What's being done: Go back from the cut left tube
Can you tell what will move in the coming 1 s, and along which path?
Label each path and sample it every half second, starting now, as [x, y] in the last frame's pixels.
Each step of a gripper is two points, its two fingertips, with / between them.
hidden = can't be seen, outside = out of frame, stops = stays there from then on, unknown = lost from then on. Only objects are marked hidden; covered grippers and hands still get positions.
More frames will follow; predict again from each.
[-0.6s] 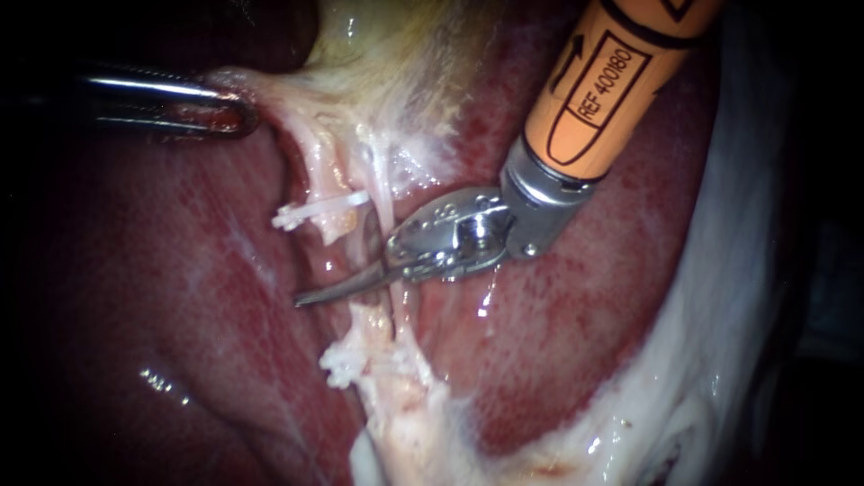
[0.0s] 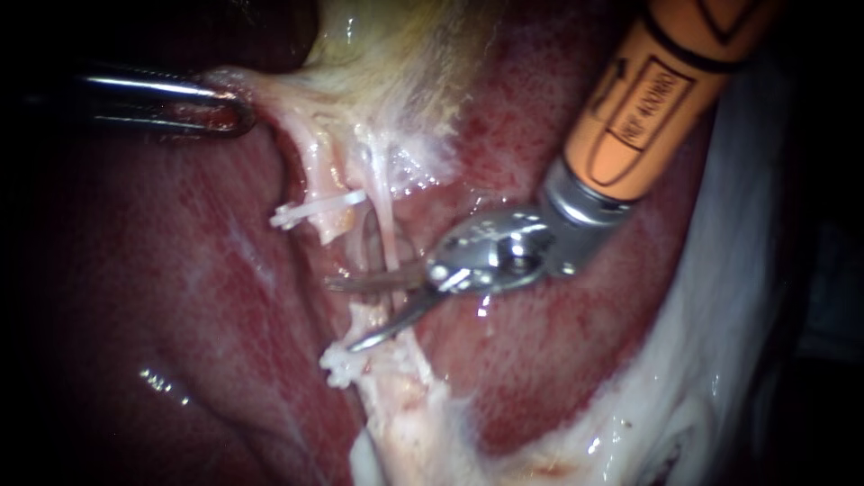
yellowish gallbladder: [375, 78] [375, 78] [391, 88]
cut tube with white clip: [321, 186] [321, 186] [348, 198]
left gripper: [250, 104]/[247, 127] [250, 104]/[247, 127] [280, 124]/[276, 144]
right gripper: [328, 285]/[347, 350] [497, 255]/[505, 339] [535, 240]/[539, 322]

